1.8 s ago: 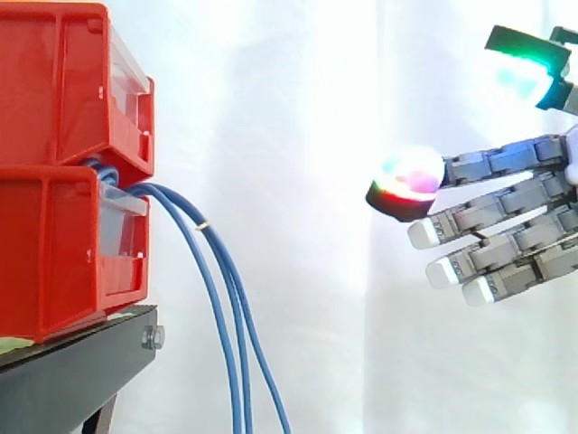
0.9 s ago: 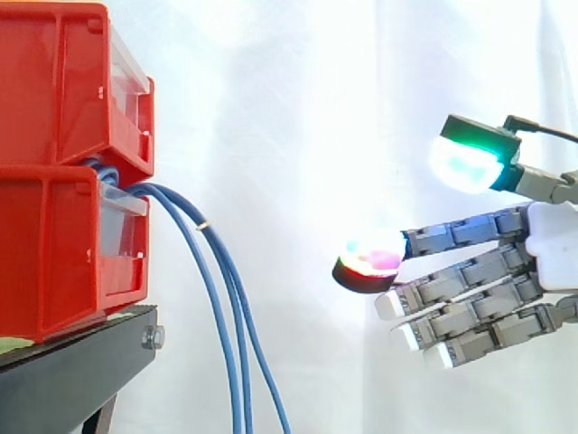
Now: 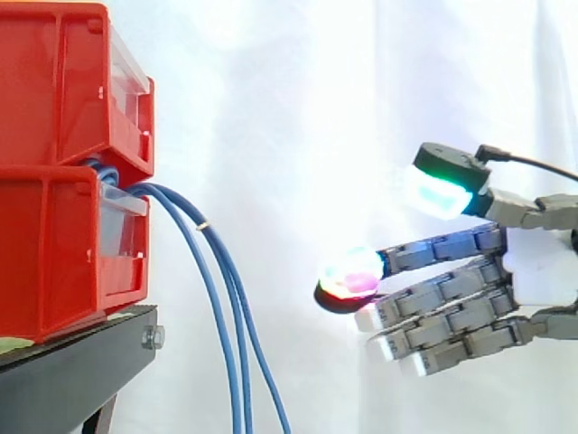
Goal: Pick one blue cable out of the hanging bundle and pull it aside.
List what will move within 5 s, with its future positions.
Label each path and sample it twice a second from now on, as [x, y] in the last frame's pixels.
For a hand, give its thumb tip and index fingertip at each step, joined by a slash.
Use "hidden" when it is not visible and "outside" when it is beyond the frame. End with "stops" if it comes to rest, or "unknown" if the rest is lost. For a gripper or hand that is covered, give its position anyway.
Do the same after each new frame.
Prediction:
blue cable: [231, 280] [231, 280] [226, 280] [227, 280] [229, 280] [234, 278] [245, 272] [247, 268] [247, 272] [258, 264] [268, 257]
blue cable: [210, 285] [210, 285] [210, 285] [210, 285] [210, 285] [216, 281] [229, 273] [231, 270] [226, 275] [245, 266] [262, 258]
blue cable: [238, 278] [238, 278] [230, 280] [232, 280] [234, 279] [241, 277] [257, 272] [259, 268] [257, 271] [269, 262] [279, 254]
five-fingered robot hand: [424, 190]/[340, 271] [338, 201]/[255, 289] [316, 208]/[219, 313] [297, 200]/[202, 302] [277, 193]/[186, 292] [262, 187]/[176, 276] [251, 185]/[177, 252] [247, 176]/[175, 240] [250, 205]/[176, 250] [256, 199]/[188, 241] [261, 187]/[198, 230]

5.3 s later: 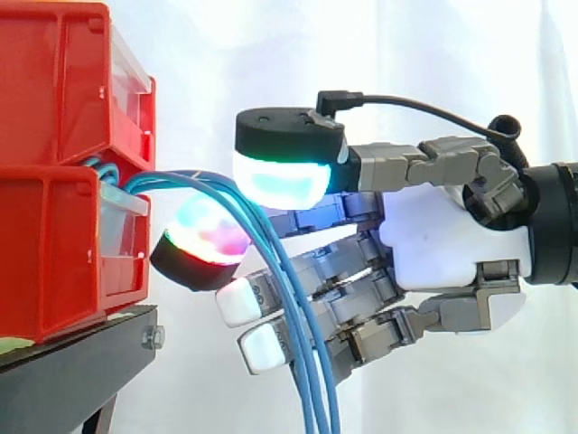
blue cable: [271, 257] [287, 246] [295, 237] [302, 227] [308, 224] [313, 227] [318, 229] [316, 238] [290, 265] [272, 272] [280, 265]
blue cable: [266, 255] [282, 242] [289, 232] [296, 221] [303, 218] [309, 223] [314, 224] [308, 232] [257, 266] [224, 277] [210, 281]
blue cable: [280, 251] [299, 237] [303, 227] [307, 217] [310, 213] [319, 225] [328, 230] [328, 235] [300, 267] [282, 273] [292, 266]
five-fingered robot hand: [262, 184]/[201, 226] [269, 154]/[213, 215] [275, 152]/[217, 203] [282, 151]/[221, 192] [282, 138]/[228, 192] [283, 153]/[232, 195] [287, 149]/[239, 196] [290, 135]/[249, 216] [290, 196]/[249, 282] [281, 222]/[232, 299] [277, 237]/[234, 277]

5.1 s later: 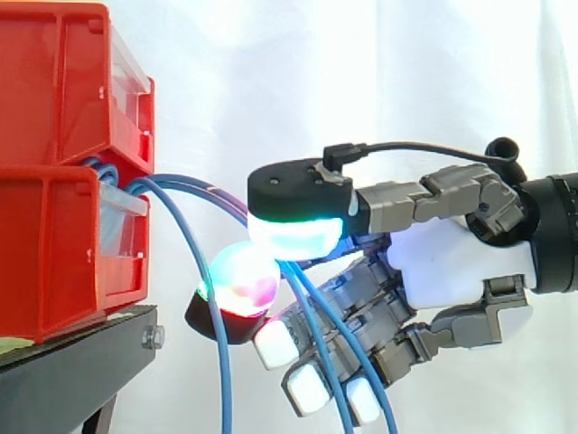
blue cable: [282, 263] [292, 251] [299, 250] [304, 248] [309, 246] [311, 238] [312, 230] [315, 227] [299, 250] [305, 241] [312, 233]
blue cable: [294, 265] [305, 252] [312, 250] [316, 250] [321, 250] [323, 243] [325, 236] [325, 237] [311, 262] [315, 250] [322, 243]
five-fingered robot hand: [276, 241]/[235, 273] [269, 197]/[238, 250] [277, 210]/[246, 249] [284, 216]/[252, 249] [289, 217]/[258, 248] [290, 203]/[256, 232] [291, 189]/[255, 217] [280, 172]/[264, 214] [289, 227]/[260, 262] [284, 207]/[260, 244] [280, 189]/[262, 231]

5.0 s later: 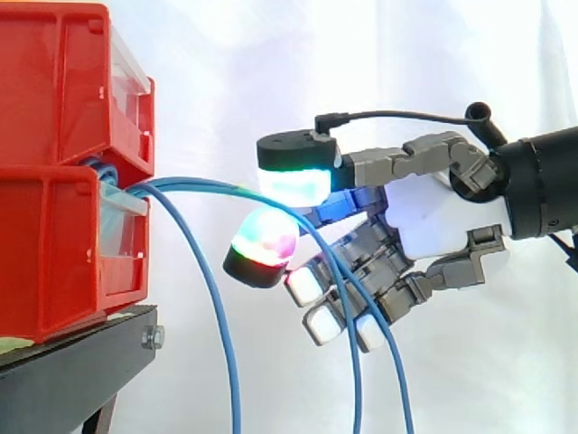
blue cable: [312, 233] [311, 231] [314, 231] [319, 228] [325, 225] [330, 222] [334, 217] [339, 212] [344, 208] [348, 202] [347, 193]
blue cable: [322, 243] [320, 240] [325, 235] [331, 233] [338, 231] [343, 228] [346, 223] [349, 218] [353, 213] [356, 206] [358, 199]
five-fingered robot hand: [280, 189]/[262, 231] [283, 188]/[262, 229] [289, 185]/[267, 230] [295, 183]/[271, 224] [301, 180]/[274, 219] [306, 176]/[278, 215] [309, 171]/[281, 211] [312, 166]/[285, 207] [317, 162]/[287, 200] [319, 152]/[285, 190] [312, 132]/[280, 183]

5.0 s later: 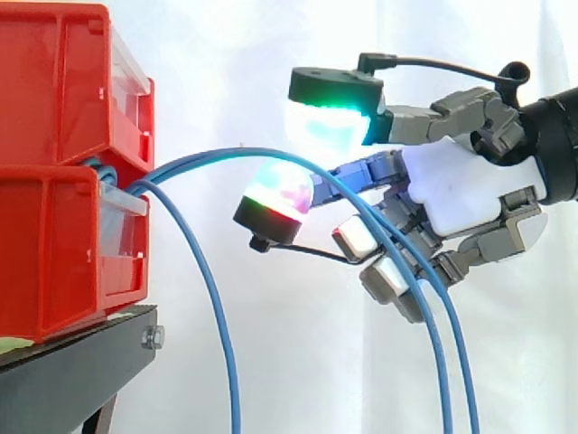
blue cable: [347, 193] [345, 200] [342, 207] [343, 211] [355, 203] [356, 200] [352, 206] [353, 198] [358, 197] [355, 200] [353, 203]
blue cable: [358, 199] [356, 206] [354, 213] [354, 217] [359, 208] [355, 202] [350, 206] [350, 193] [355, 194] [358, 191] [360, 188]
five-fingered robot hand: [312, 132]/[280, 183] [316, 147]/[280, 190] [320, 161]/[280, 198] [320, 162]/[280, 204] [308, 124]/[283, 199] [313, 151]/[290, 193] [331, 165]/[294, 196] [358, 173]/[295, 184] [327, 134]/[297, 191] [348, 160]/[303, 187] [369, 185]/[309, 183]

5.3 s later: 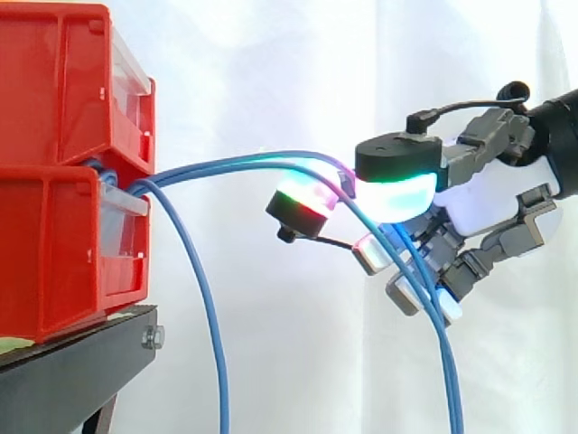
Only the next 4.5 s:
blue cable: [351, 205] [363, 183] [372, 191] [385, 198] [387, 211] [370, 231] [369, 231] [367, 231] [373, 222] [379, 212]
blue cable: [205, 285] [204, 285] [204, 285] [199, 285] [178, 288] [156, 291] stops
blue cable: [362, 186] [223, 275] [233, 278] stops
five-fingered robot hand: [381, 201]/[312, 181] [354, 145]/[320, 188] [348, 151]/[329, 197] [358, 166]/[335, 204] [377, 190]/[349, 226] [400, 219]/[364, 259] [402, 214]/[362, 263] [405, 210]/[359, 268] [405, 200]/[360, 253] [406, 190]/[361, 238]

